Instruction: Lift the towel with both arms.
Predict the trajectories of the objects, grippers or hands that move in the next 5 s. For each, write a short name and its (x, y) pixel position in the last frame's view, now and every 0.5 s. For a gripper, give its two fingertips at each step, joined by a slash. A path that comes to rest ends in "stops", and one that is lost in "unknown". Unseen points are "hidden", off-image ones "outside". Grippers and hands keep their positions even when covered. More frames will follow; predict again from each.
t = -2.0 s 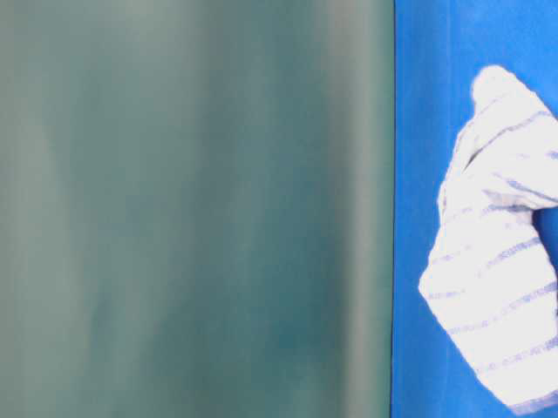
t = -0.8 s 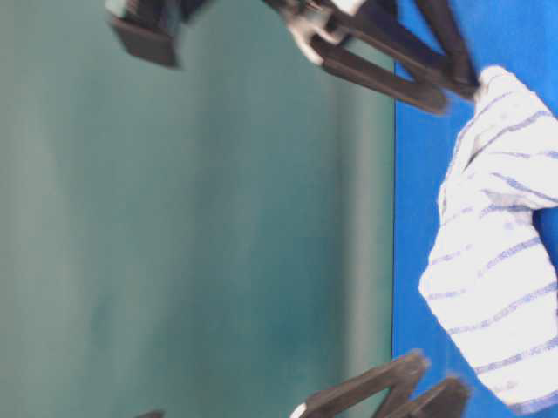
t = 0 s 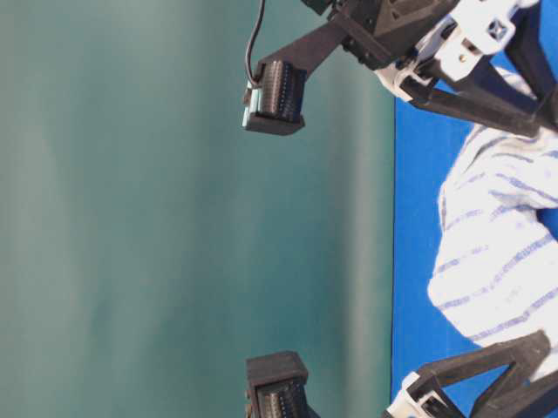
white towel with blue stripes: (505, 242) (498, 236) (374, 265) (154, 252) (126, 251) (454, 219) (511, 213) (511, 213) (511, 210) (501, 205) (484, 202)
right gripper: (536, 130)/(556, 127) (507, 133)/(516, 130) (271, 132)/(281, 126) (25, 118)/(35, 114) (3, 106)/(5, 100) (24, 128)/(0, 124) (194, 103)/(197, 90) (434, 85)/(467, 64) (545, 72)/(550, 53) (518, 85)/(521, 74) (459, 105)/(467, 101)
left gripper: (547, 338)/(556, 364) (528, 345)/(539, 343) (249, 320)/(258, 324) (2, 348)/(8, 353) outside (4, 347)/(0, 361) (170, 303)/(179, 312) (421, 303)/(467, 324) (543, 305)/(551, 336) (515, 314)/(519, 333) (454, 326)/(464, 329)

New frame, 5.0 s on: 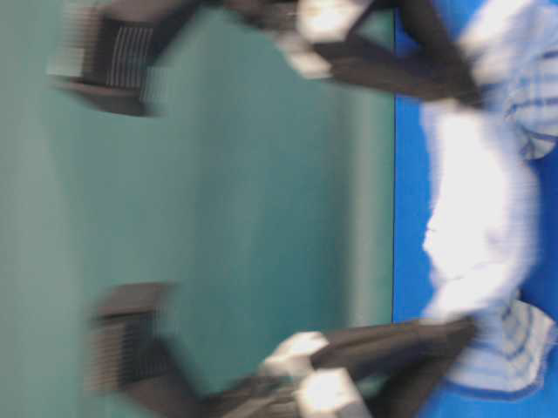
white towel with blue stripes: (491, 200) (335, 240) (211, 267) (161, 279) (240, 263) (488, 251) (488, 251) (488, 251) (489, 253) (477, 251) (376, 253)
right gripper: (473, 103)/(480, 98) (211, 130)/(217, 127) (61, 121)/(63, 117) (0, 118)/(0, 113) outside (109, 128)/(124, 122) (344, 101)/(357, 93) (510, 101)/(522, 92) (546, 103)/(556, 97) (487, 108)/(495, 103) (216, 112)/(223, 108)
left gripper: (466, 325)/(476, 328) (288, 338)/(296, 345) outside outside outside (115, 376)/(128, 390) (343, 380)/(368, 413) (493, 400)/(523, 416) (550, 407)/(556, 416) (493, 416)/(504, 416) outside

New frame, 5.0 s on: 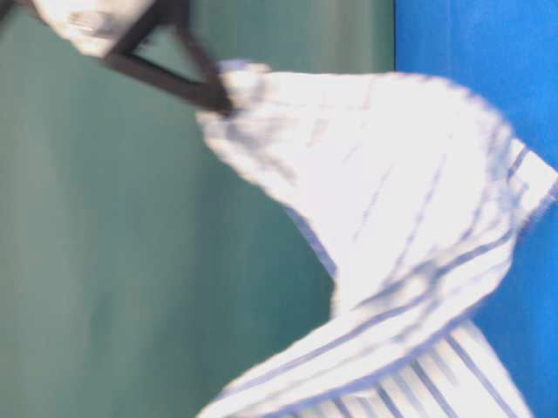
white towel with blue stripes: (384, 253) (189, 266) (153, 265) (397, 205) (507, 199) (519, 209) (519, 209) (519, 209) (519, 209) (465, 213) (341, 223)
right gripper: (225, 113)/(232, 109) (9, 96)/(15, 91) outside outside (96, 74)/(115, 67) (237, 93)/(257, 86) (427, 117)/(467, 111) (532, 131)/(551, 127) (556, 141)/(556, 137) (470, 145)/(471, 140) (266, 141)/(272, 136)
left gripper: outside outside outside outside (135, 407)/(147, 416) (259, 400)/(269, 412) (439, 384)/(478, 408) (528, 372)/(556, 403) (548, 367)/(556, 381) (467, 370)/(474, 368) (272, 380)/(280, 383)

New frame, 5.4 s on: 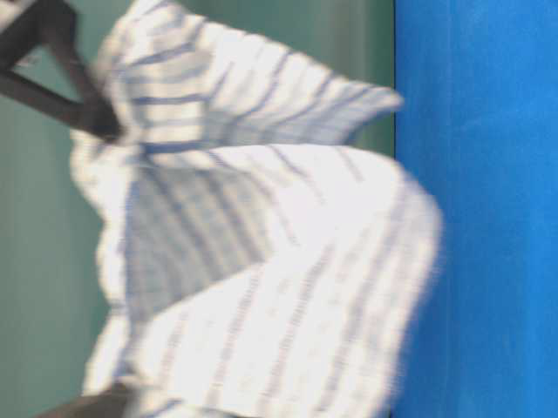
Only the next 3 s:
white towel with blue stripes: (247, 231) (149, 231) (107, 223) (306, 184) (506, 144) stops
right gripper: (112, 138)/(120, 133) outside outside outside outside outside (194, 121)/(205, 114)
left gripper: (124, 388)/(133, 394) outside outside outside outside outside (201, 361)/(211, 397)

